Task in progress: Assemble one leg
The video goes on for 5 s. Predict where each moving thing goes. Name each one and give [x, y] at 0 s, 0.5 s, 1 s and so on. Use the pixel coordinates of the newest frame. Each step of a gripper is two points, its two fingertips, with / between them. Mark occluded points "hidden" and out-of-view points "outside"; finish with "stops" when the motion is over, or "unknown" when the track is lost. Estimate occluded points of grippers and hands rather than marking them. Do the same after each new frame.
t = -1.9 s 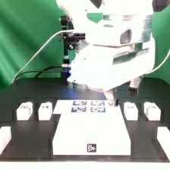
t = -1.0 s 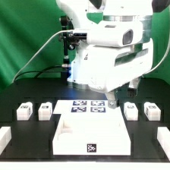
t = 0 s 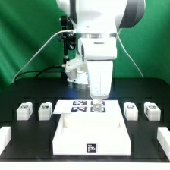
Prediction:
white square tabletop: [92, 134] [92, 134] [92, 135] [94, 137] [94, 138] [111, 143] [128, 146] [130, 146] stops
gripper: [96, 109]/[93, 99] [92, 128]/[90, 116] [91, 126]/[91, 120] [91, 123]/[91, 122] [91, 123]/[91, 122] [111, 130]/[111, 129] [121, 134]/[120, 133] [123, 136]/[122, 131] [124, 140]/[120, 128] [124, 140]/[120, 128] [130, 128]/[133, 117]

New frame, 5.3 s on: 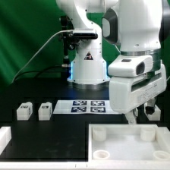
white table leg with tags: [152, 111] [152, 111] [152, 111] [152, 111] [152, 111] [152, 111] [153, 111] [155, 111] [154, 108] [153, 99] [153, 91]
gripper: [136, 124]/[149, 115] [145, 115]/[168, 110] [148, 114]/outside [143, 107]/[167, 106] [142, 108]/[165, 107] [146, 110]/[168, 110] [145, 112]/[167, 111] [151, 112]/[161, 111] [151, 112]/[161, 111] [148, 90]/[160, 89] [148, 88]/[160, 87]

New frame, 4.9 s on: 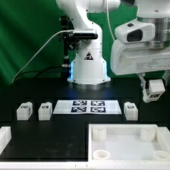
white table leg with tags: [153, 91] [151, 94] [148, 97] [154, 112] [163, 131] [163, 136] [162, 137] stops
gripper: [149, 88]/[161, 86] [146, 80]/[160, 79] [137, 89]/[151, 88] [148, 104]/[163, 102] [157, 122]/outside [154, 128]/[168, 126] [154, 129]/[168, 127] [145, 132]/outside [144, 132]/outside [143, 121]/outside [150, 127]/outside

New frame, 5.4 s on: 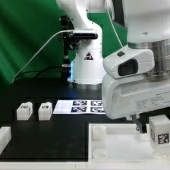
gripper: [146, 132]/outside [152, 131]/outside [153, 131]/[168, 128] [155, 129]/outside [161, 128]/outside [165, 127]/outside [153, 125]/outside [143, 129]/outside [155, 128]/outside [161, 127]/outside outside

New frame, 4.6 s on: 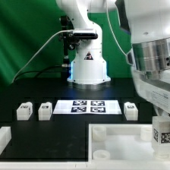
white table leg with tags: [163, 138] [159, 137] [159, 137] [160, 138] [163, 138] [163, 138] stops
gripper: [165, 127]/outside outside [156, 126]/outside [151, 129]/outside [152, 130]/outside [158, 130]/outside [168, 130]/outside [163, 129]/outside [150, 130]/outside [150, 133]/outside [156, 132]/outside

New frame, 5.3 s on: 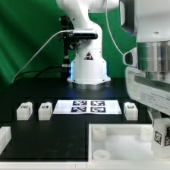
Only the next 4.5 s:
gripper: [160, 131]/outside [167, 131]/outside [153, 129]/outside [148, 130]/outside [161, 129]/outside [159, 129]/outside [165, 128]/[168, 135] [162, 128]/outside [153, 130]/outside [153, 132]/outside

